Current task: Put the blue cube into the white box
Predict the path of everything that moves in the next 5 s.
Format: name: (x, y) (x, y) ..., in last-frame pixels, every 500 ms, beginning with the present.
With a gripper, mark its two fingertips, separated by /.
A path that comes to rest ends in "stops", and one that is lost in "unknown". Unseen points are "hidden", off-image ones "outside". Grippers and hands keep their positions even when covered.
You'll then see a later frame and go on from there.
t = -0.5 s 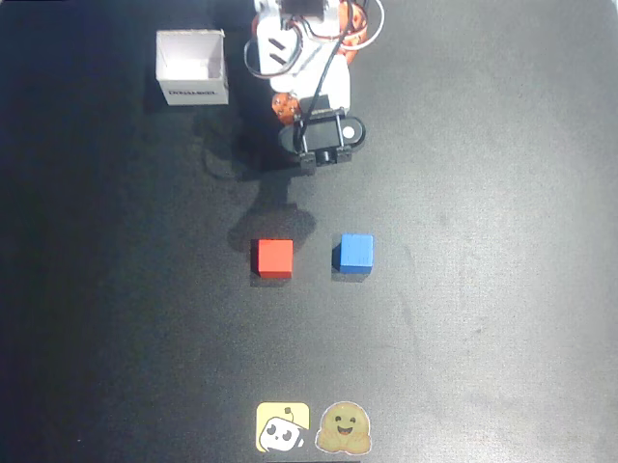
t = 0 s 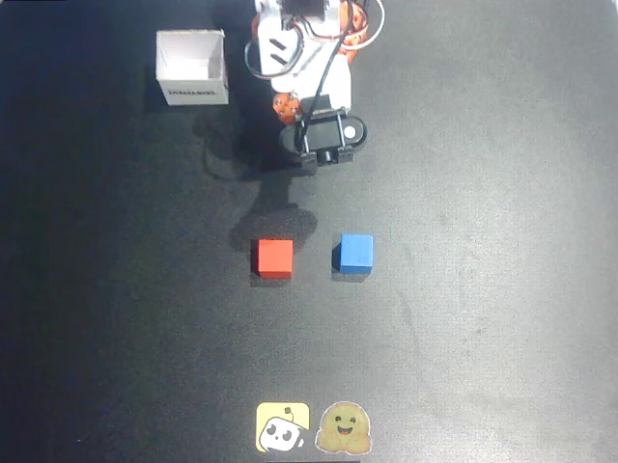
blue cube: (356, 254) (356, 254) (356, 254) (356, 254) (356, 254) (356, 254) (355, 244) (293, 194) (175, 108) (161, 53) (176, 52)
gripper: (309, 167)/(309, 166) (309, 167)/(309, 166) (308, 166)/(308, 166) (323, 190)/(323, 190) (373, 250)/(373, 216) (377, 280)/(378, 247) (375, 278)/(378, 261) (284, 226)/(298, 212) (135, 112)/(156, 108) (136, 72)/(155, 66) (148, 66)/(168, 59)

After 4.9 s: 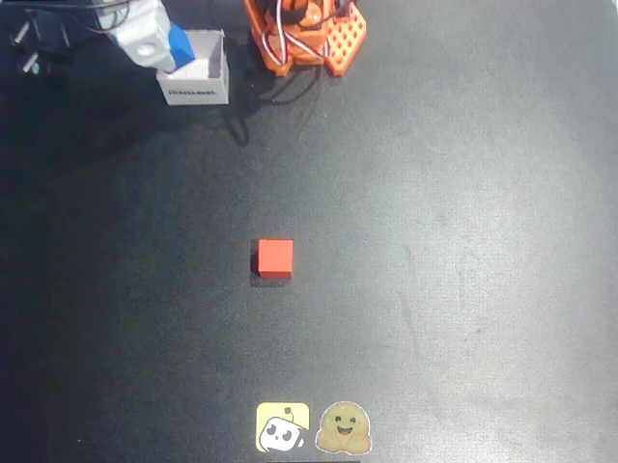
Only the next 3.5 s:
blue cube: (175, 50) (179, 60) (183, 70) stops
gripper: (145, 65)/(165, 59) (156, 69)/(176, 60) (156, 68)/(184, 56) (110, 124)/(110, 124) (267, 206)/(267, 206) (300, 172)/(300, 172) (306, 191)/(306, 191) (307, 174)/(307, 174)

